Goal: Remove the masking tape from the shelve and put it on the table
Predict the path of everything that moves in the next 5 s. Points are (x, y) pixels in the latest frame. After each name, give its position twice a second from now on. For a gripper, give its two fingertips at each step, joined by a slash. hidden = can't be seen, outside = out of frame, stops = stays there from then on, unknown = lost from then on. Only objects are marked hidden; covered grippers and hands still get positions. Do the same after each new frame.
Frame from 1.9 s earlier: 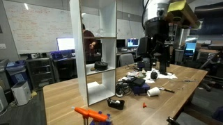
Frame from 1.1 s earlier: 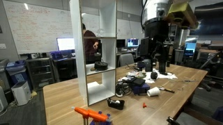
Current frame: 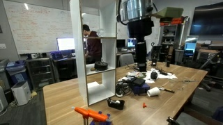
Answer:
gripper: (143, 61)/(142, 71) (126, 53)/(119, 62) (120, 53)/(112, 60) (123, 57)/(116, 64) (120, 58)/(113, 65) (115, 63)/(108, 69) (108, 62)/(101, 68) (105, 59)/(98, 65) (104, 61)/(97, 67) (103, 64)/(96, 70) (104, 63)/(98, 68)

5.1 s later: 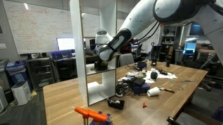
black tape roll: (101, 66) (102, 66) (106, 65) (106, 63) (108, 61) (115, 60) (126, 59) (134, 66) (140, 77) (145, 90) (146, 99)
gripper: (105, 63)/(98, 68) (104, 65)/(99, 68) (104, 65)/(101, 67) (104, 65)/(102, 66) (106, 62)/(103, 63) (112, 60)/(109, 62) (123, 59)/(119, 60) (130, 67)/(126, 68) (136, 76)/(132, 77) (141, 90)/(137, 91) (141, 98)/(137, 99)

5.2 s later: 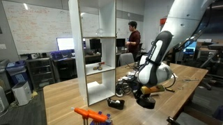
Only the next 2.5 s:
black tape roll: (146, 102) (149, 109) (148, 115) (141, 115) stops
gripper: (142, 101)/(138, 102) (145, 108)/(141, 109) (145, 110)/(140, 110) (147, 106)/(136, 107) (146, 97)/(135, 99) (146, 88)/(133, 91)

